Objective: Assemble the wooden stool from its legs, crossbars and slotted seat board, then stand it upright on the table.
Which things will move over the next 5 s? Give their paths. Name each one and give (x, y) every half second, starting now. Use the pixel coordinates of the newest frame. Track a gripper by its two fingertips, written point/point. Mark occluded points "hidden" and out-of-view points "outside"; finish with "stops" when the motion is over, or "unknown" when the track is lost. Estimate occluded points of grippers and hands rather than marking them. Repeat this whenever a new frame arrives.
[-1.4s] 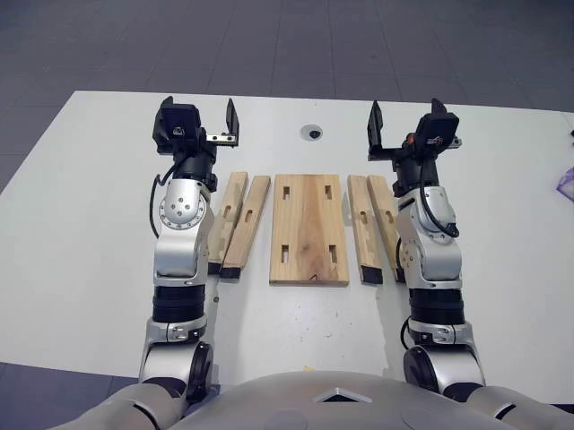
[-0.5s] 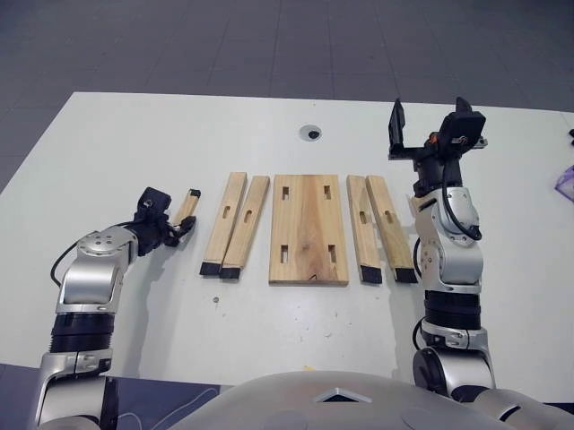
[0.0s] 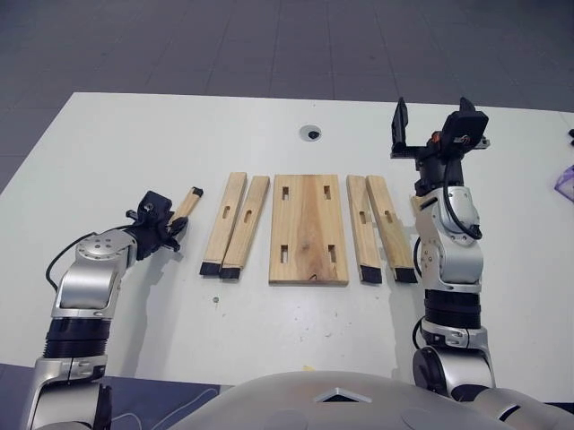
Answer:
short wooden crossbar: (181, 214) (229, 191) (277, 167) (321, 152) (349, 169) (376, 186) (393, 194) (395, 190) (396, 185) (399, 184) (402, 183)
wooden leg with black tip: (363, 229) (363, 229) (363, 229) (363, 229) (363, 229) (363, 229) (364, 228) (368, 224) (371, 219) (375, 216) (381, 213)
left gripper: (173, 212)/(187, 219) (220, 189)/(234, 198) (267, 166)/(281, 178) (296, 146)/(313, 158) (254, 136)/(286, 144) (212, 126)/(259, 130) (189, 122)/(245, 123) (195, 125)/(251, 127) (201, 129)/(256, 132) (204, 132)/(258, 135) (205, 135)/(259, 139)
right gripper: (401, 97)/(463, 97) (369, 110)/(410, 105) (336, 122)/(356, 113) (316, 136)/(321, 124) (346, 151)/(354, 145) (377, 167)/(386, 166) (395, 175)/(407, 177) (396, 170)/(408, 172) (397, 166)/(409, 168) (395, 172)/(408, 175) (391, 182)/(408, 184)

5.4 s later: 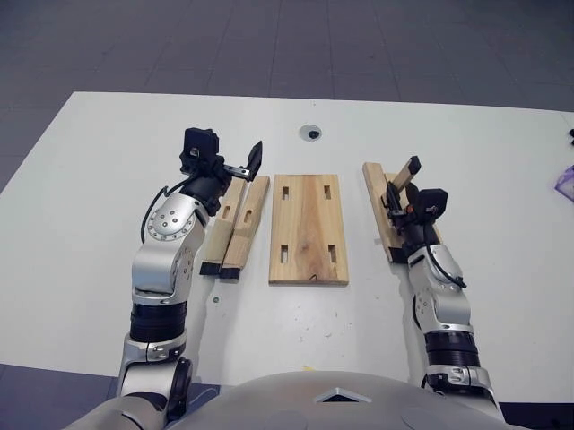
short wooden crossbar: (401, 182) (396, 183) (393, 184) (393, 184) (393, 184) (393, 184) (393, 184) (393, 184) (392, 183) (379, 168) (360, 157)
wooden leg with black tip: (384, 211) (384, 212) (385, 212) (385, 212) (385, 212) (385, 212) (385, 212) (384, 212) (382, 212) (371, 191) (344, 171)
wooden leg with black tip: (407, 226) (408, 226) (409, 226) (409, 226) (409, 226) (409, 226) (409, 226) (415, 220) (419, 217) stops
left gripper: (209, 137)/(262, 141) (210, 139)/(262, 142) (212, 140)/(263, 143) (212, 140)/(263, 143) (211, 140)/(262, 143) (211, 143)/(262, 147) (209, 155)/(260, 158) (208, 159)/(259, 162) (209, 159)/(261, 162) (215, 155)/(265, 159) (235, 139)/(274, 139)
right gripper: (389, 182)/(411, 183) (380, 141)/(420, 138) (376, 99)/(431, 94) (392, 51)/(451, 52) (385, 73)/(438, 75) (404, 101)/(447, 104) (381, 193)/(414, 188) (368, 225)/(403, 215) (366, 229)/(398, 220) (368, 214)/(392, 205) (350, 202)/(372, 188)

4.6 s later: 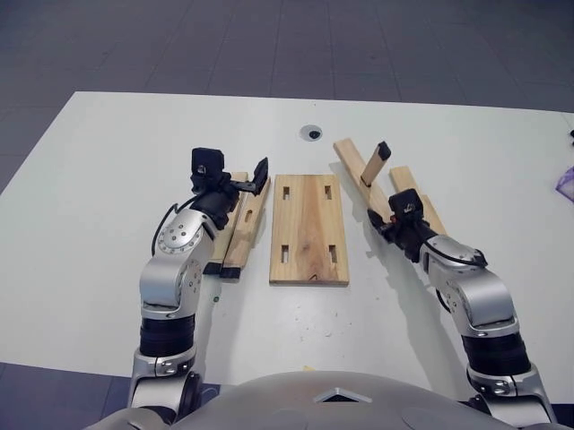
wooden seat board with slots: (309, 228) (309, 228) (309, 228) (309, 228) (307, 229) (298, 231) (285, 233) (285, 232) (286, 231) (286, 229) (296, 215)
short wooden crossbar: (376, 164) (356, 155) (336, 147) (324, 139) (292, 171) (264, 192) (245, 198) (244, 209) (252, 216) (260, 224) (277, 209)
wooden leg with black tip: (369, 185) (338, 168) (308, 150) (290, 140) (252, 152) (219, 165) (200, 182) (198, 197) (205, 200) (212, 203) (232, 183)
wooden leg with black tip: (226, 223) (225, 223) (225, 223) (224, 223) (224, 223) (219, 221) (211, 218) stops
wooden leg with black tip: (246, 227) (246, 227) (246, 227) (246, 227) (246, 227) (242, 226) (237, 224) (237, 224) (237, 224) (237, 225) (233, 222)
left gripper: (216, 154)/(266, 158) (240, 135)/(276, 135) (263, 116)/(286, 112) (276, 105)/(291, 99) (249, 117)/(262, 116) (221, 133)/(233, 134) (199, 153)/(211, 153) (195, 167)/(207, 167) (203, 171)/(216, 172) (210, 175)/(224, 178) (232, 157)/(247, 160)
right gripper: (369, 210)/(391, 200) (345, 200)/(367, 186) (322, 190)/(343, 172) (308, 184)/(329, 162) (330, 237)/(351, 204) (332, 266)/(354, 227) (318, 263)/(342, 227) (323, 264)/(348, 230) (322, 260)/(348, 226) (321, 256)/(347, 221) (320, 246)/(347, 212)

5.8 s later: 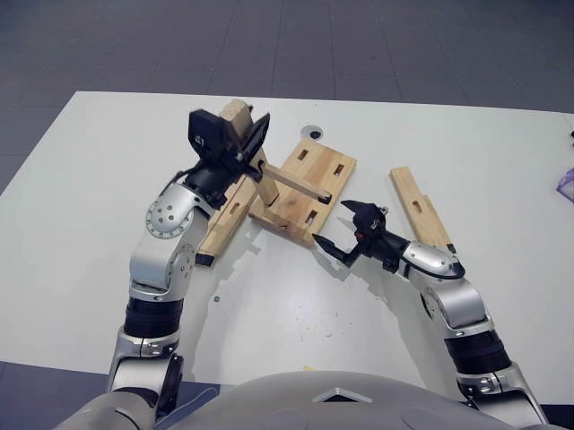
short wooden crossbar: (294, 183) (300, 187) (305, 192) (312, 185) (313, 186) (315, 184) stops
wooden leg with black tip: (253, 156) (254, 162) (255, 168) (263, 180) (264, 181) stops
wooden leg with black tip: (211, 218) (211, 217) (211, 217) (211, 217) (212, 217) (211, 217) (208, 216) (206, 214) (201, 213) (193, 209) (191, 209)
left gripper: (249, 107)/(269, 113) (248, 68)/(288, 87) (247, 30)/(308, 62) (241, 32)/(303, 53) (274, 46)/(335, 93) (195, 76)/(257, 104) (160, 141)/(214, 154) (172, 210)/(216, 217) (161, 206)/(204, 212) (155, 203)/(198, 207) (162, 209)/(200, 215)

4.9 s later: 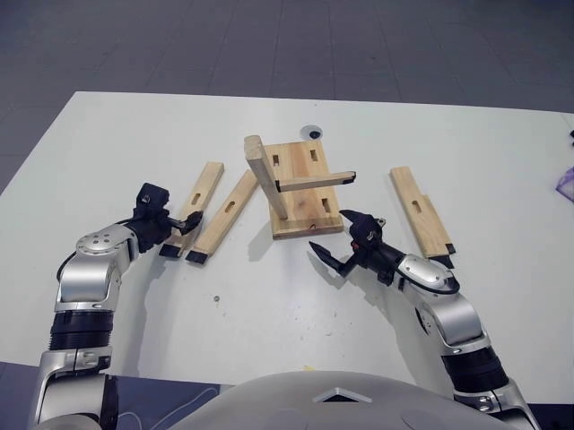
wooden seat board with slots: (301, 189) (301, 189) (301, 189) (301, 189) (301, 189) (301, 189) (305, 191) (310, 193) (315, 195) (314, 191) (312, 185)
short wooden crossbar: (317, 182) (317, 182) (317, 182) (317, 182) (317, 182) (317, 182) (322, 184) (330, 186) (337, 189) (341, 181) (345, 172)
wooden leg with black tip: (267, 178) (267, 178) (266, 178) (266, 178) (266, 178) (266, 178) (273, 181) (281, 184) (290, 187) (299, 184) (309, 179)
wooden leg with black tip: (192, 209) (187, 210) (146, 13) (341, 18) (347, 35) (352, 38) (367, 64) (386, 96) (404, 129) (402, 140) (396, 145)
left gripper: (160, 208)/(203, 212) (172, 213)/(191, 224) (125, 38)/(163, 41) (303, 22)/(331, 64) (311, 39)/(335, 80) (315, 41)/(337, 83) (314, 69)/(332, 108) (311, 106)/(326, 140) (308, 142)/(321, 171) (315, 145)/(329, 171) (324, 140)/(341, 164)
right gripper: (309, 241)/(339, 211) (310, 238)/(342, 210) (411, 88)/(457, 87) (367, 0)/(400, 0) (384, 0)/(413, 0) (387, 0)/(413, 0) (390, 29)/(413, 28) (392, 64)/(414, 63) (395, 100)/(415, 99) (390, 113)/(410, 111) (383, 120)/(403, 117)

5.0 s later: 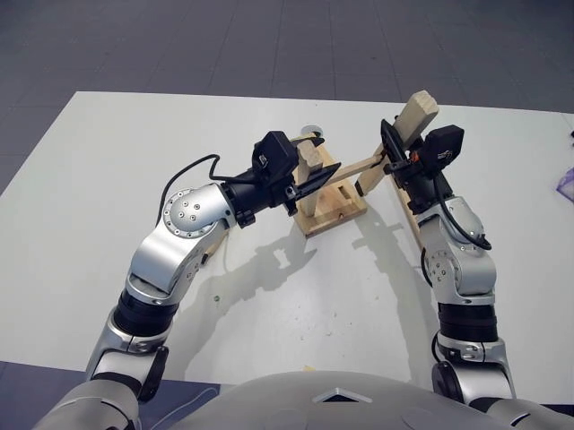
wooden seat board with slots: (312, 185) (310, 185) (308, 185) (306, 185) (305, 185) (304, 185) (298, 184) (292, 179) (287, 174) (273, 173) (274, 171)
short wooden crossbar: (345, 172) (344, 170) (342, 168) (340, 168) (338, 169) (335, 170) (327, 169) (322, 161) (318, 152) (292, 154) (294, 153)
wooden leg with black tip: (309, 179) (308, 180) (308, 180) (307, 180) (305, 180) (302, 179) (292, 175) (288, 169) (283, 162) (253, 161) (254, 160)
wooden leg with black tip: (396, 145) (394, 140) (393, 135) (387, 137) (377, 146) (374, 147) (366, 148) (360, 138) (353, 128) (330, 131) (333, 131)
wooden leg with black tip: (225, 217) (224, 217) (224, 217) (223, 217) (223, 217) (223, 217) (221, 218) (219, 218) (217, 218) stops
left gripper: (324, 140)/(341, 164) (323, 140)/(341, 164) (323, 140)/(341, 165) (323, 140)/(340, 164) (321, 139)/(338, 163) (315, 137)/(331, 163) (300, 126)/(320, 149) (278, 68)/(318, 99) (257, 11)/(316, 49) (257, 43)/(312, 70) (243, 36)/(300, 58)
right gripper: (383, 120)/(403, 117) (381, 116)/(400, 113) (378, 111)/(397, 108) (373, 114)/(391, 110) (364, 125)/(381, 121) (359, 132)/(378, 127) (352, 138)/(382, 131) (373, 69)/(407, 66) (395, 0)/(431, 0) (334, 54)/(376, 61) (402, 0)/(444, 0)

